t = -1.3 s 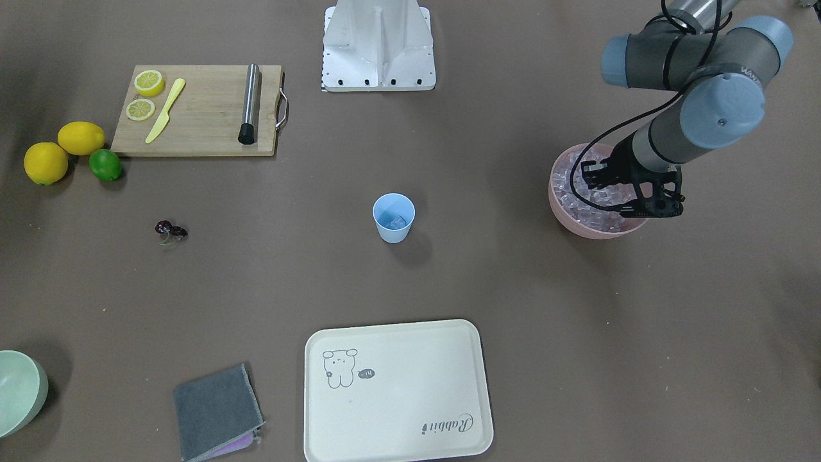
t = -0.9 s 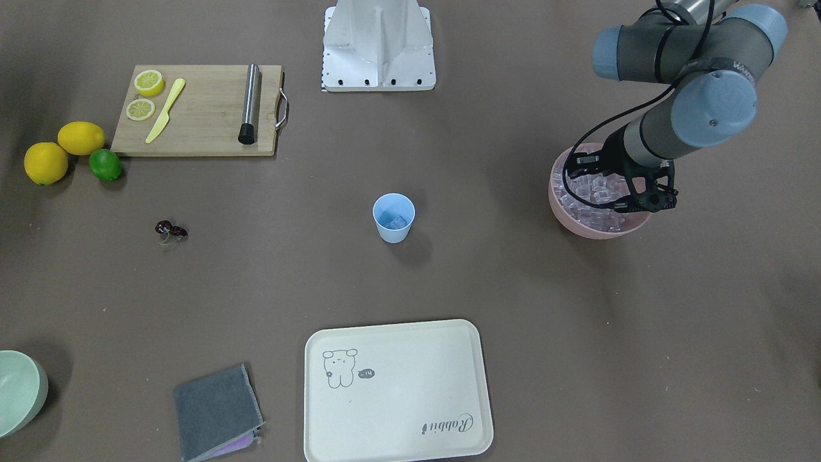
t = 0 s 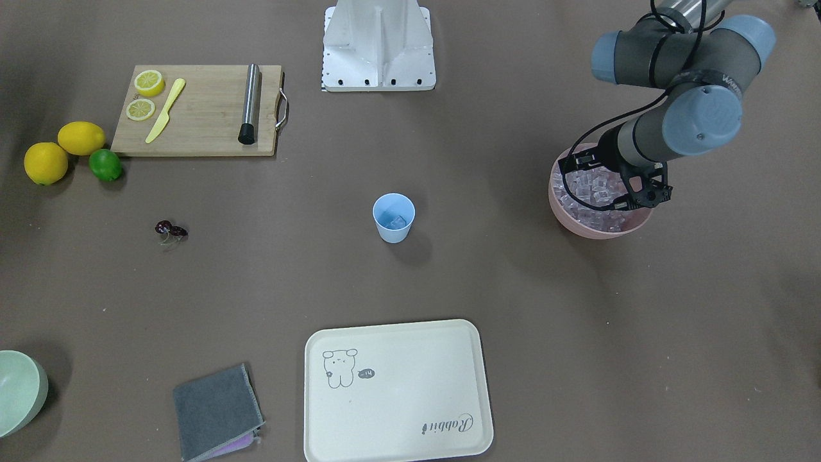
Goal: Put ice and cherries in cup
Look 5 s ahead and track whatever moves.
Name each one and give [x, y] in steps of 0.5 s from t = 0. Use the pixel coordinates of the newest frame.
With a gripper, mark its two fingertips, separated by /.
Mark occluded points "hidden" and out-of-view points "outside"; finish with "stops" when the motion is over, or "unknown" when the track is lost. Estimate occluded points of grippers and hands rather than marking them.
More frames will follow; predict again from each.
robot's left gripper: [601, 159]/[563, 168] [595, 158]/[559, 166] [590, 159]/[562, 165] [588, 161]/[564, 167] [584, 163]/[564, 167] [575, 159]/[555, 163] [567, 161]/[562, 162] [569, 164]/[569, 164] [584, 169]/[572, 171] [596, 161]/[558, 166] [607, 152]/[566, 161]

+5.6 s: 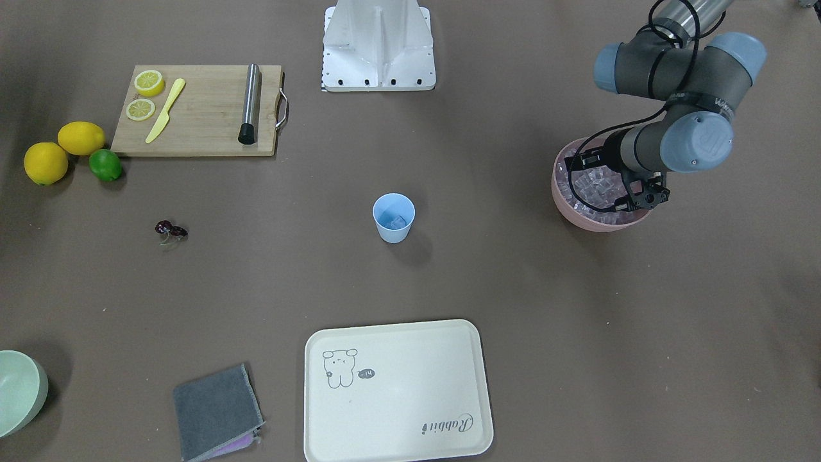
robot's left gripper: [609, 151]/[570, 161] [606, 153]/[567, 164] [603, 157]/[564, 169] [604, 158]/[566, 171] [600, 160]/[562, 172] [610, 171]/[567, 172] [618, 178]/[573, 175] [621, 192]/[577, 184] [623, 195]/[580, 187] [621, 197]/[581, 190] [606, 190]/[580, 186]

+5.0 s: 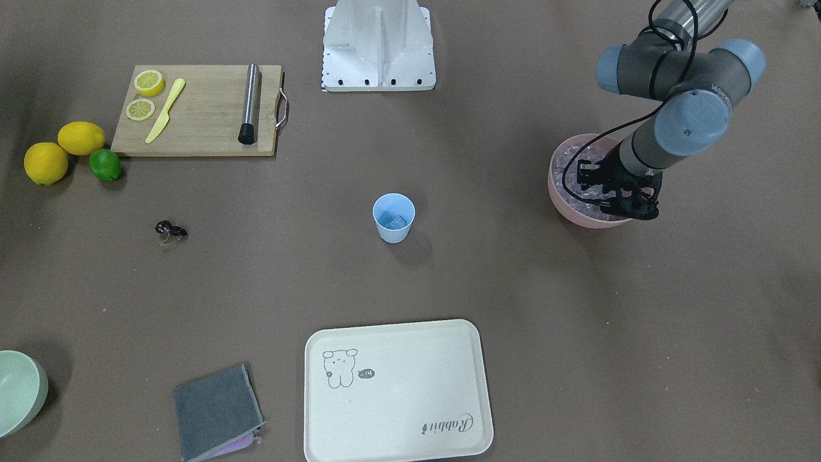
clear ice cube: [585, 186] [588, 179] [592, 172] [572, 169] [523, 176] [473, 182] [429, 191] [406, 201] [387, 208] [388, 210] [400, 217]
robot's left gripper: [605, 190]/[580, 186] [599, 187]/[586, 185] [602, 176]/[588, 174] [590, 168]/[577, 166] [538, 170]/[524, 169] [485, 181]/[471, 181] [441, 189]/[428, 191] [415, 204]/[401, 206] [402, 204]/[389, 206] [398, 205]/[384, 208] [410, 201]/[371, 207]

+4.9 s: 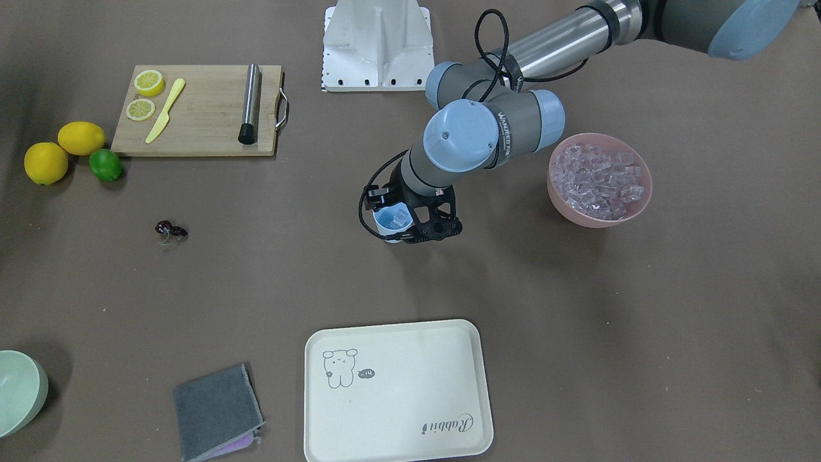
robot's left gripper: [405, 203]/[376, 208] [435, 203]/[390, 210] [555, 227]/[508, 231] [714, 243]/[658, 236] outside/[789, 227] outside outside stops
robot's right gripper: outside outside outside outside outside outside outside [36, 210]/outside [149, 214]/[100, 211] [174, 215]/[127, 210] [190, 225]/[144, 222]

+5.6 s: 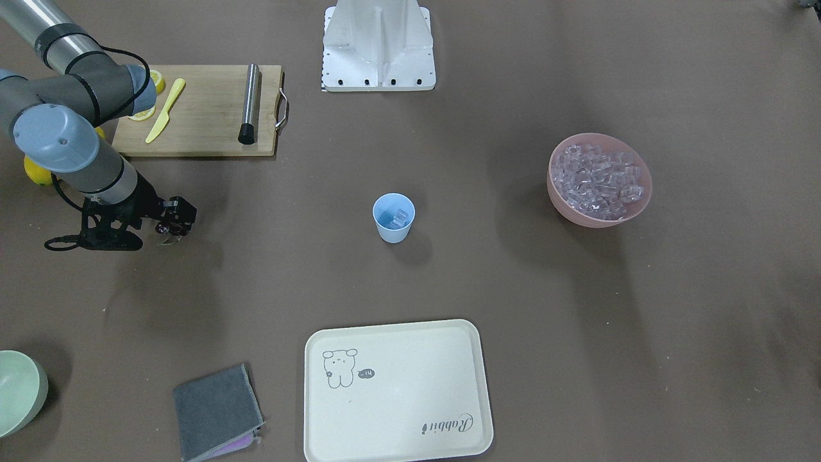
pair of dark cherries: [171, 231] [171, 231] [171, 231] [171, 231] [172, 231] [175, 231] [177, 231] [180, 232] [182, 233] [187, 234] [209, 235]
robot's right gripper: [188, 227]/[143, 226] [188, 227]/[143, 226] [189, 231]/[144, 230] [191, 232]/[146, 231] [192, 232]/[147, 231] [195, 231]/[151, 230] [193, 232]/[163, 231] [187, 232]/[173, 232] [188, 231]/[178, 231] [196, 227]/[187, 226] [217, 227]/[209, 227]

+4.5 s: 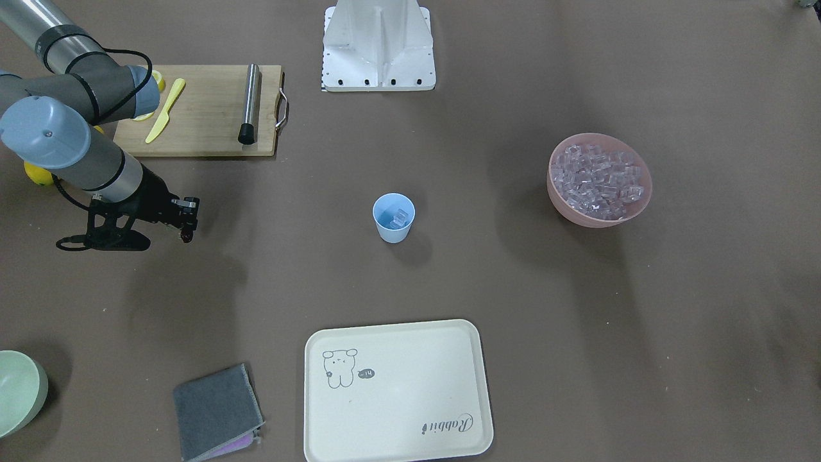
pair of dark cherries: [185, 234] [207, 235] [252, 221] [300, 205] [347, 193] [387, 197] [396, 205] [400, 213] [403, 222] stops
robot's right gripper: [194, 227]/[186, 227] [215, 227]/[207, 227] [240, 222]/[233, 222] [300, 200]/[293, 201] [357, 182]/[351, 182] [397, 187]/[390, 187] [402, 205]/[396, 205] [402, 209]/[395, 209] [409, 208]/[387, 209] [415, 204]/[371, 206] [376, 217]/[331, 215]

